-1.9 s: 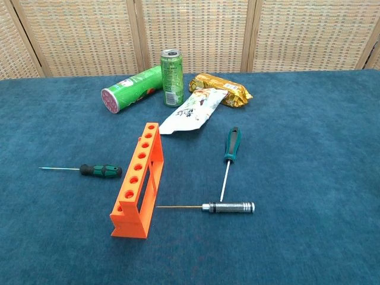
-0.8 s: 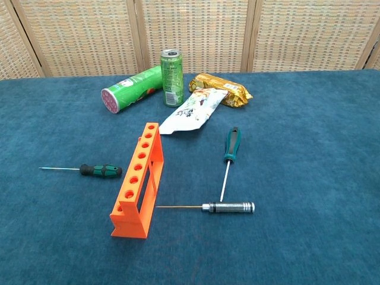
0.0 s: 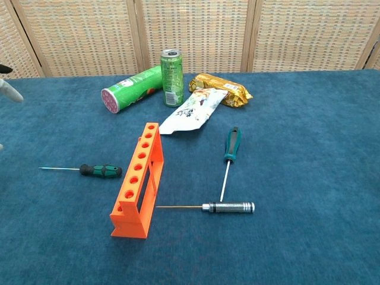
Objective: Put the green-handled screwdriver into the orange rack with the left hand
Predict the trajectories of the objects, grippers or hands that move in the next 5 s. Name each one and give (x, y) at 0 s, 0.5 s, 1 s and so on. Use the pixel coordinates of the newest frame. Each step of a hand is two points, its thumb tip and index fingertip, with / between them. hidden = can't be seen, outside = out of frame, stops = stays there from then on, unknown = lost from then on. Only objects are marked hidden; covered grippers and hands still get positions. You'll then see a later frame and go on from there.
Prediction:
green and black screwdriver: (90, 170) (90, 170) (90, 170) (90, 170) (90, 171) (92, 162) (97, 119) (104, 77) (128, 58) (145, 66) (141, 76)
left robot hand: (2, 147)/(22, 100) (59, 161)/(75, 129) (85, 170)/(97, 145) (95, 177)/(104, 157) (100, 179)/(106, 164) (102, 168)/(106, 156) (106, 123)/(107, 108) (112, 78)/(107, 58) (133, 54)/(124, 31) (150, 62)/(139, 38) (145, 73)/(135, 49)

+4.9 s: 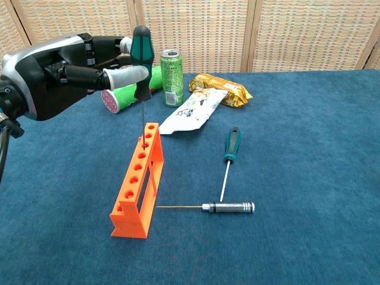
green and black screwdriver: (142, 75) (134, 82) (132, 99) (131, 126) (131, 141) (132, 144) (128, 144) stops
left robot hand: (147, 72)/(137, 48) (138, 78)/(128, 55) (134, 94)/(125, 71) (130, 121)/(122, 97) (130, 138)/(122, 113) (131, 142)/(122, 116) (129, 128)/(131, 107) (129, 115)/(140, 95) (105, 96)/(122, 63) (52, 100)/(78, 62) (54, 115)/(80, 78)

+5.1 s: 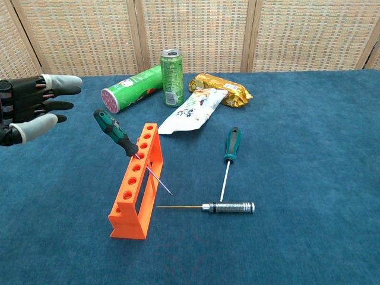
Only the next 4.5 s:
green and black screwdriver: (125, 143) (125, 143) (125, 143) (126, 144) (134, 143) (134, 144) (136, 144) stops
left robot hand: (56, 118)/(81, 81) (62, 128)/(84, 94) (83, 125)/(104, 91) (103, 119)/(123, 83) (119, 118)/(138, 80) (126, 113)/(145, 75) (131, 110)/(150, 71) (112, 73)/(133, 32) (61, 78)/(75, 9) outside

